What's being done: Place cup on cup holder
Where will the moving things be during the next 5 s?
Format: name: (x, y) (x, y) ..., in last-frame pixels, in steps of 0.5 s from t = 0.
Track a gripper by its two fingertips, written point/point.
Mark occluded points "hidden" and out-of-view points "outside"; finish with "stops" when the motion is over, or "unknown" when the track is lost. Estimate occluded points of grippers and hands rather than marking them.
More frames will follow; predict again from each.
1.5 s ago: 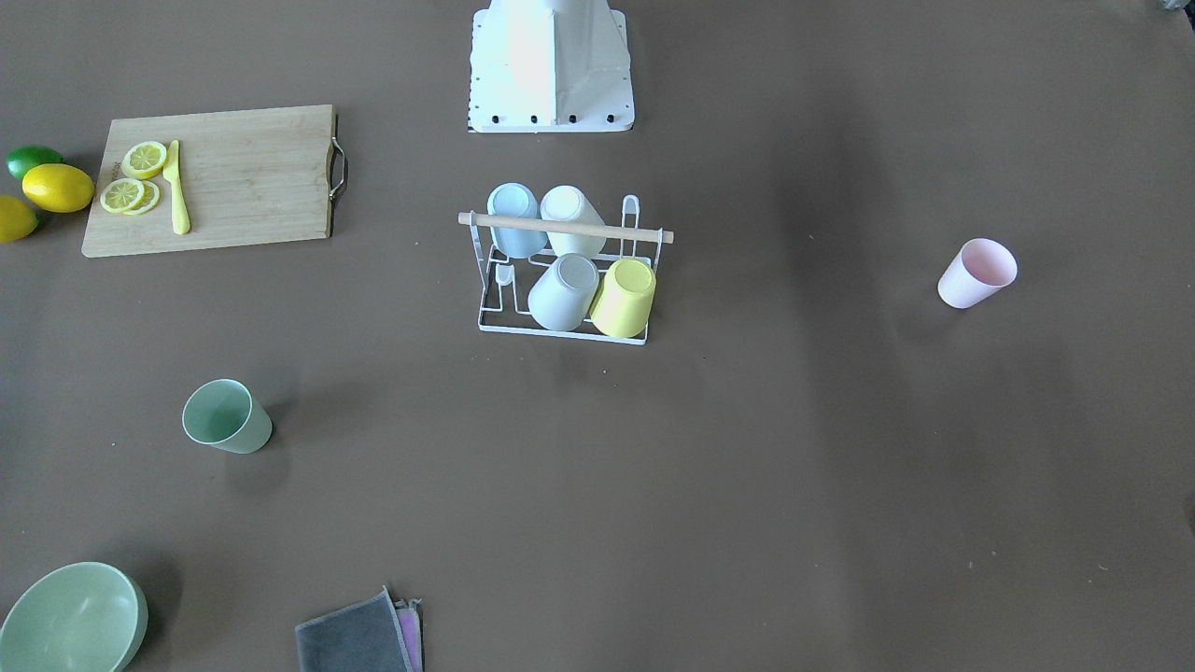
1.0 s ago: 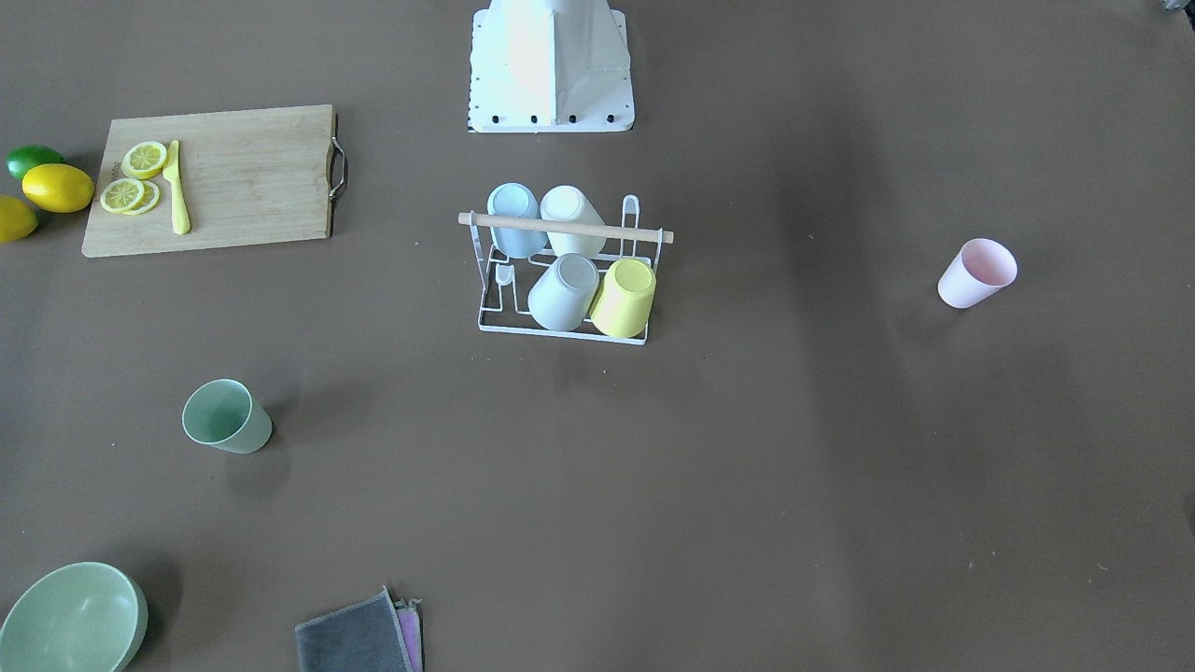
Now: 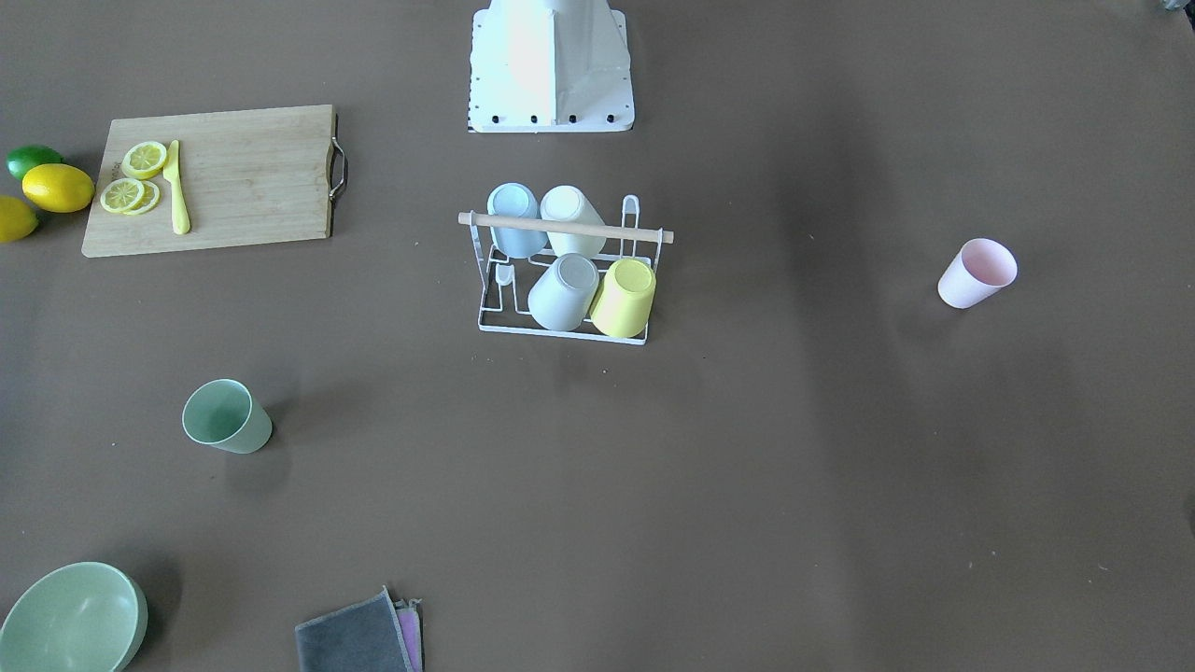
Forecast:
robot's left gripper: outside outside outside outside/(1175, 206) outside/(1129, 239) (1120, 289)/(1045, 292) (1076, 284)/(1001, 289) (1037, 266)/(963, 266) (1043, 257)/(973, 236) (1038, 265)/(973, 236) (1030, 290)/(971, 254)
robot's right gripper: outside outside outside outside outside outside outside (23, 303)/outside (82, 363)/outside (121, 449)/(24, 477) (177, 504)/(78, 533)

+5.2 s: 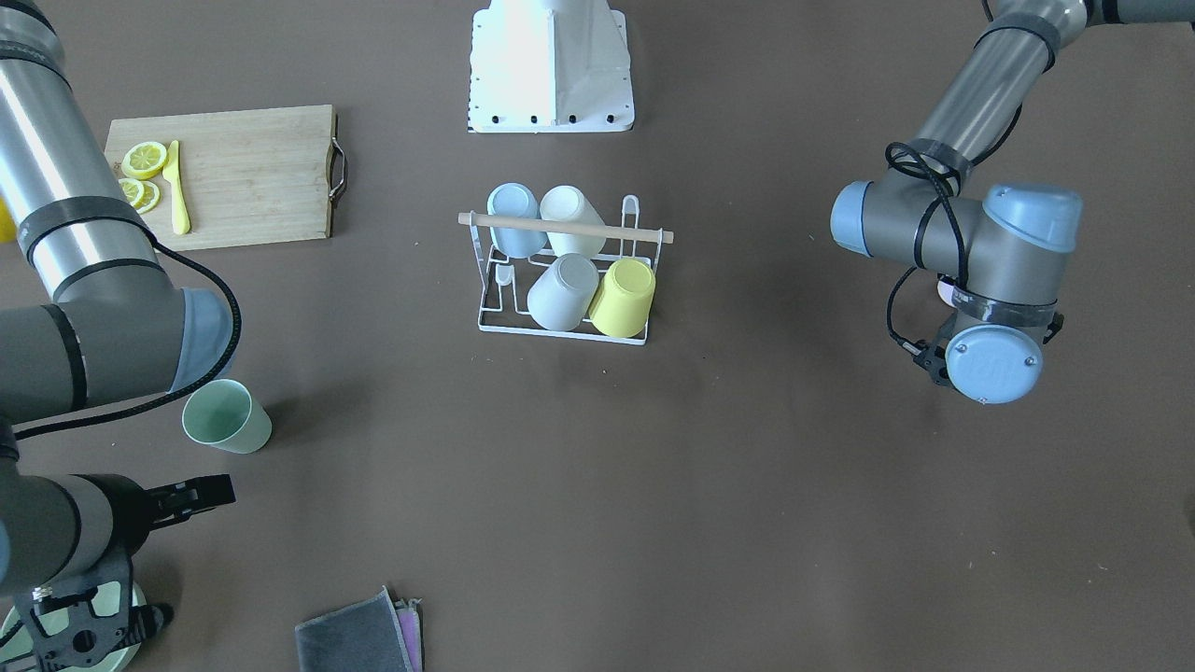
pink cup: (977, 273) hidden hidden hidden hidden (977, 273) (989, 273) (1000, 273) (972, 274) (918, 277) (872, 252)
robot's left gripper: (1031, 297)/(972, 261) (1019, 302)/(960, 266) (1002, 303)/(945, 268) (999, 302)/(945, 265) (993, 294)/(941, 258) (1000, 292)/(950, 256) (1006, 280)/(963, 249) (1017, 277)/(976, 250) (1014, 301)/(970, 274) (949, 307)/(905, 281) (878, 262)/(838, 232)
robot's right gripper: (215, 497)/(122, 526) (264, 470)/(180, 497) (253, 463)/(172, 493) (263, 454)/(183, 486) (283, 436)/(208, 466) (279, 426)/(207, 458) (277, 418)/(207, 452) (273, 412)/(206, 445) (260, 414)/(210, 440) (253, 426)/(200, 456) (250, 459)/(192, 496)

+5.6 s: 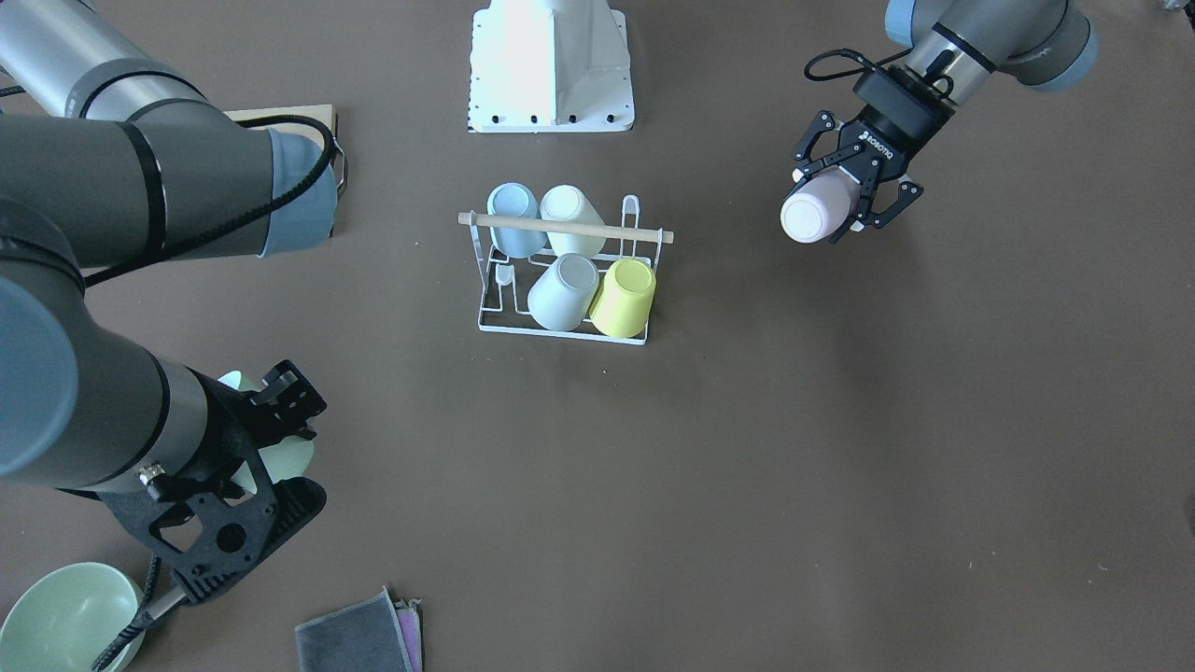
pink cup: (820, 205) (804, 186) (778, 173) (734, 170) (686, 157) (650, 146) (644, 162) (639, 179) (634, 187) (630, 212) (629, 220)
mint green cup: (258, 435) (402, 409) (501, 376) (519, 332) (532, 291) (535, 264) (526, 261) (516, 258) (521, 277) (528, 293) (532, 292)
robot's left gripper: (829, 243)/(789, 208) (805, 224)/(761, 188) (798, 209)/(750, 175) (770, 223)/(720, 193) (687, 182)/(641, 152) (656, 177)/(611, 147) (639, 190)/(595, 161) (653, 211)/(607, 183) (650, 218)/(604, 192) (662, 220)/(601, 185) (691, 218)/(627, 186)
robot's right gripper: (307, 433)/(244, 485) (440, 415)/(382, 471) (549, 361)/(501, 419) (534, 325)/(497, 387) (570, 266)/(544, 330) (557, 226)/(541, 293) (537, 228)/(525, 289) (539, 234)/(526, 293) (547, 253)/(534, 310) (555, 276)/(540, 335) (560, 278)/(546, 336)

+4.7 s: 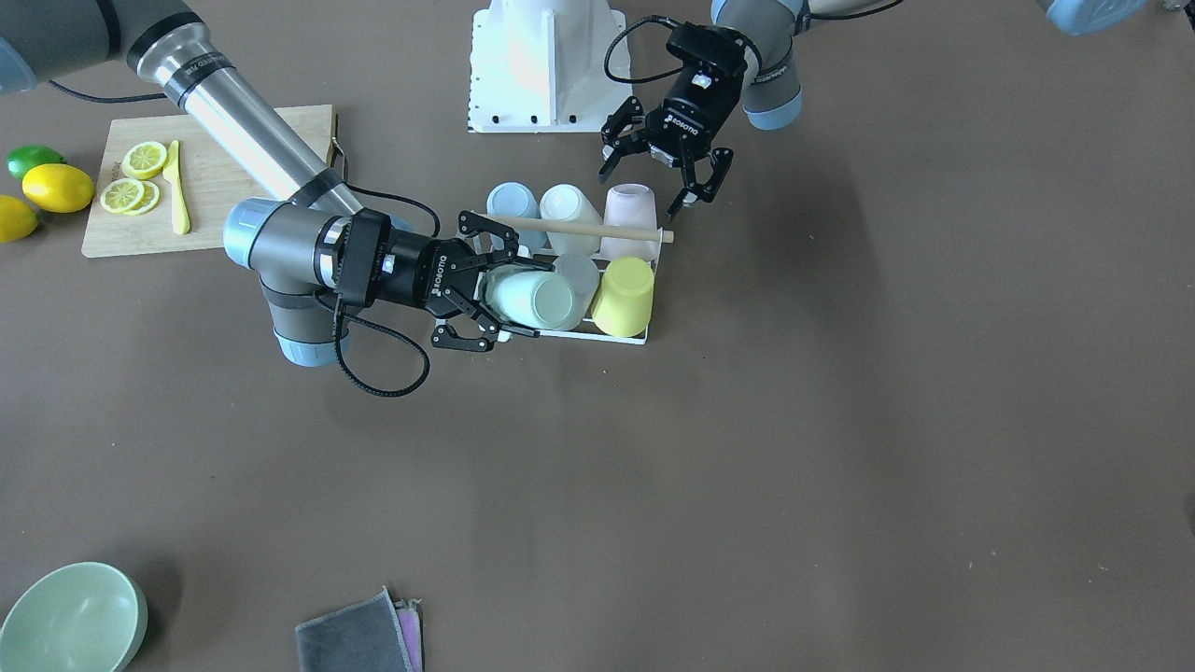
mint green cup: (530, 297) (533, 290) (535, 283) (538, 276) (530, 267) (525, 262) (523, 260) (520, 259) (516, 259) (512, 259) (506, 271)
robot's left gripper: (664, 220)/(602, 184) (712, 223)/(648, 193) (784, 255)/(718, 222) (900, 291)/(829, 261) (1075, 272)/(1001, 265) outside/(1178, 270) outside outside outside outside/(1184, 262) outside/(1183, 244)
robot's right gripper: (557, 275)/(542, 334) (561, 281)/(546, 339) (564, 279)/(549, 338) (564, 252)/(551, 313) (551, 239)/(540, 299) (549, 238)/(538, 295) (547, 238)/(537, 295) (544, 237)/(533, 294) (538, 237)/(528, 293) (534, 236)/(523, 296) (518, 231)/(502, 313)

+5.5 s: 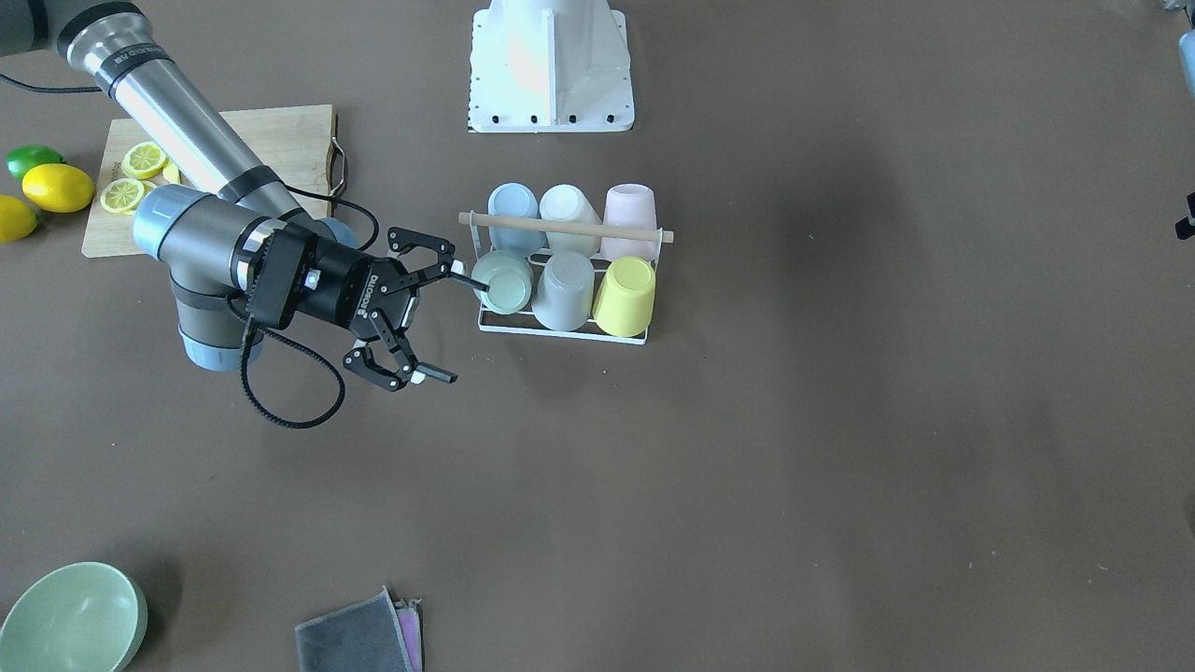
robot's left gripper: outside/(1183, 234) outside/(1180, 224) outside/(1180, 223) outside/(1185, 223) outside stops
robot's right gripper: (490, 296)/(459, 378) (438, 432)/(379, 501) (405, 497)/(331, 546) (354, 410)/(266, 441) (249, 325)/(151, 334) (126, 289)/(21, 300) outside outside outside outside outside

